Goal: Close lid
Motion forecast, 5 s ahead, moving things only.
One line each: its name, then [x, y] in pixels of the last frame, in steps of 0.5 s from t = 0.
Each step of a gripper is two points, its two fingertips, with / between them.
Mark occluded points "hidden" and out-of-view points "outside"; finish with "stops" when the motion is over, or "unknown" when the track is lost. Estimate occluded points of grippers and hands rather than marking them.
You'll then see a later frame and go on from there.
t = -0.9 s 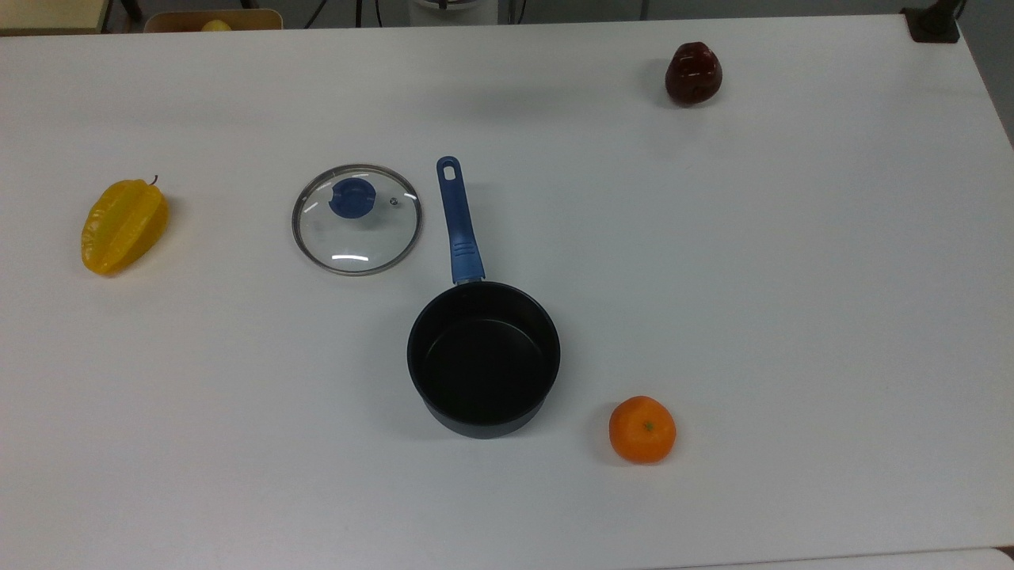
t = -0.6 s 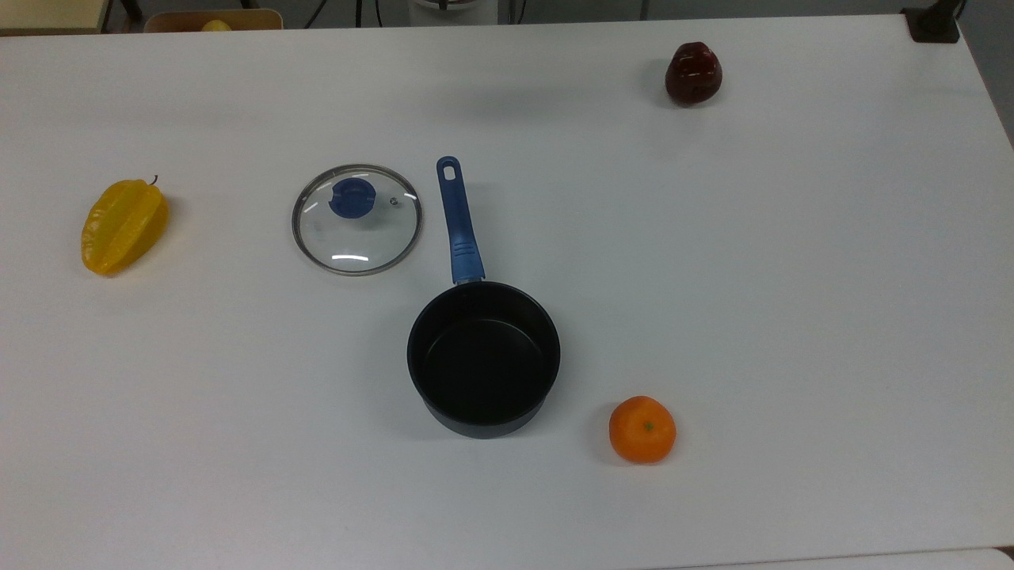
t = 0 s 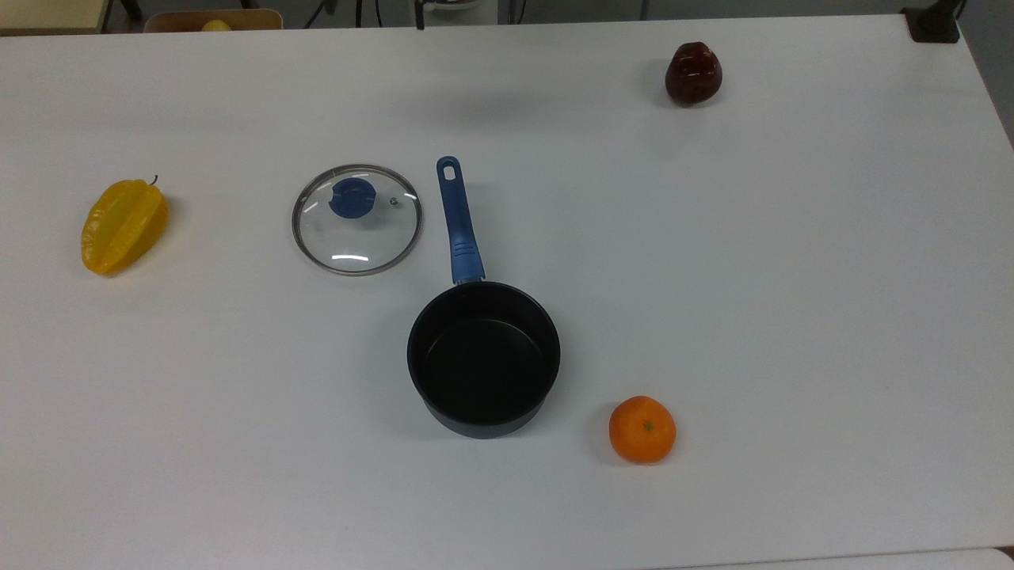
glass lid with blue knob: [357, 218] [357, 218] [357, 218] [357, 218] [356, 219] [347, 220] [335, 217] [397, 257] [454, 310] [477, 343] [483, 348]
gripper: [335, 9]/[417, 23] [308, 60]/[384, 70] [327, 120]/[395, 130] [333, 175]/[398, 185] [332, 201]/[391, 210] [326, 208]/[367, 215] [289, 191]/[334, 201] [325, 236]/[378, 242] [429, 295]/[484, 295] [454, 337]/[506, 335] [459, 339]/[510, 337]

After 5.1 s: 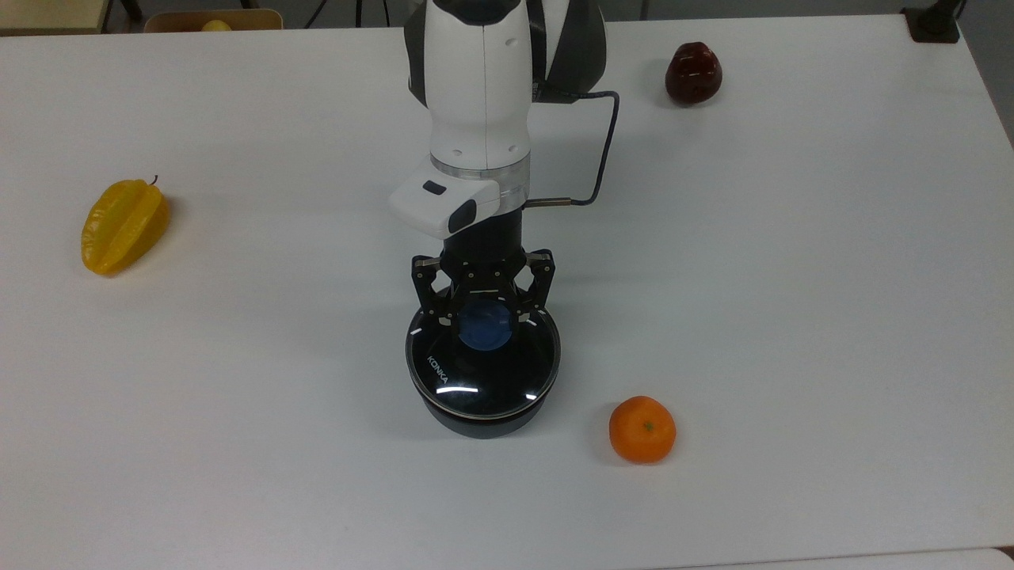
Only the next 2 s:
gripper: [459, 339]/[510, 337] [443, 338]/[522, 334] [432, 317]/[516, 314] [379, 142]/[463, 147] [327, 4]/[411, 16]

